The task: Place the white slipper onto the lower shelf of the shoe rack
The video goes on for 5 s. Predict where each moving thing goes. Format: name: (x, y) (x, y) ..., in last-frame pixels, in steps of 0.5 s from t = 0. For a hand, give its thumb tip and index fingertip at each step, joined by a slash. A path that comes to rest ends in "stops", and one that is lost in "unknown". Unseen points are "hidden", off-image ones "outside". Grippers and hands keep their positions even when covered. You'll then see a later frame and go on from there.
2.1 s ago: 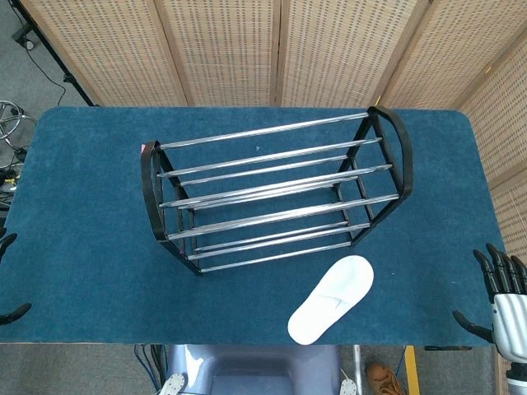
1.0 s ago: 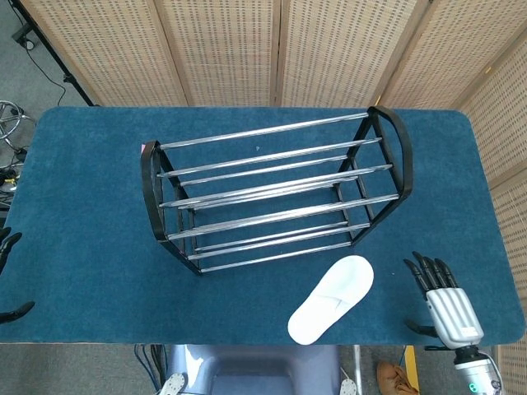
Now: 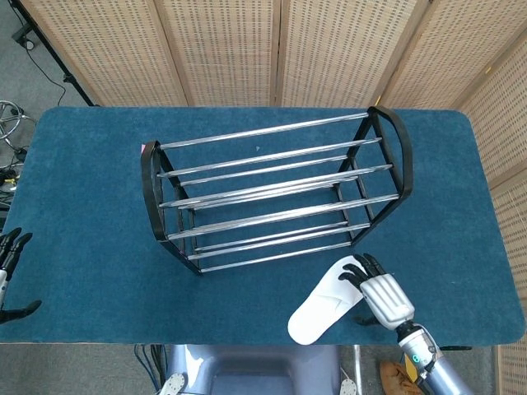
white slipper: (331, 300) (331, 300) (331, 300) (331, 300) (331, 300) (338, 304) (342, 303) (342, 304) (334, 303) (318, 295) (305, 289)
right robot hand: (355, 319)/(338, 278) (342, 313)/(325, 274) (331, 308)/(317, 271) (336, 303)/(324, 267) (344, 303)/(333, 272) (350, 296)/(342, 272) (350, 292)/(346, 280) (349, 293)/(346, 283) (342, 292)/(337, 281) (324, 284)/(319, 275) (311, 278)/(305, 268)

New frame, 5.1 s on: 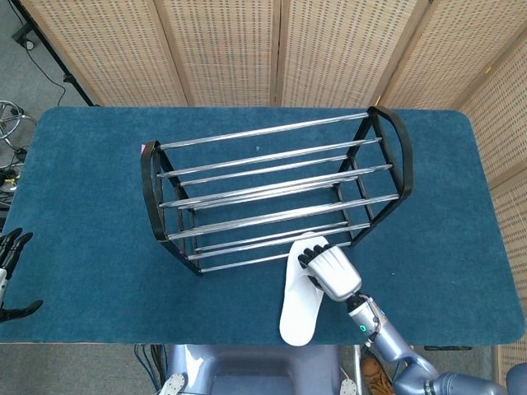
white slipper: (303, 288) (291, 283) (285, 276) (283, 270) (280, 264) (277, 260) (273, 256) (270, 252) (266, 247) (264, 243) (263, 241)
right robot hand: (309, 276)/(303, 267) (296, 272)/(290, 263) (288, 264)/(282, 255) (286, 257)/(279, 248) (283, 252)/(276, 242) (279, 248)/(272, 238) (275, 245)/(267, 236) (268, 242)/(259, 232) (262, 234)/(251, 223) (261, 229)/(249, 217) (262, 228)/(250, 216)

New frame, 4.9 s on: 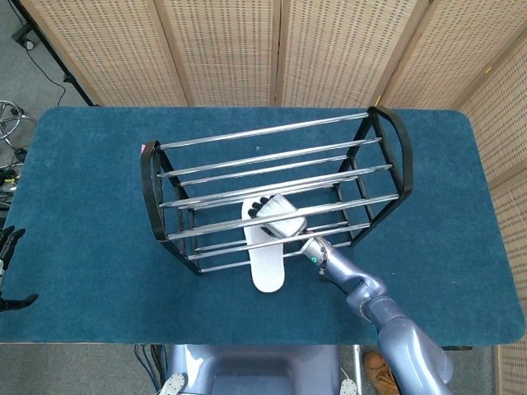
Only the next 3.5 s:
left robot hand: (38, 295)/(25, 230) (39, 296)/(27, 230) (40, 297)/(29, 230) (40, 298)/(29, 231) (43, 300)/(34, 233) (46, 301)/(38, 234) (47, 303)/(38, 235) (45, 305)/(37, 237)
right robot hand: (261, 227)/(250, 216) (264, 230)/(249, 217) (268, 236)/(253, 219) (277, 240)/(264, 224) (292, 252)/(274, 235) (315, 269)/(294, 252) (351, 285)/(334, 262) (404, 300)/(391, 248)

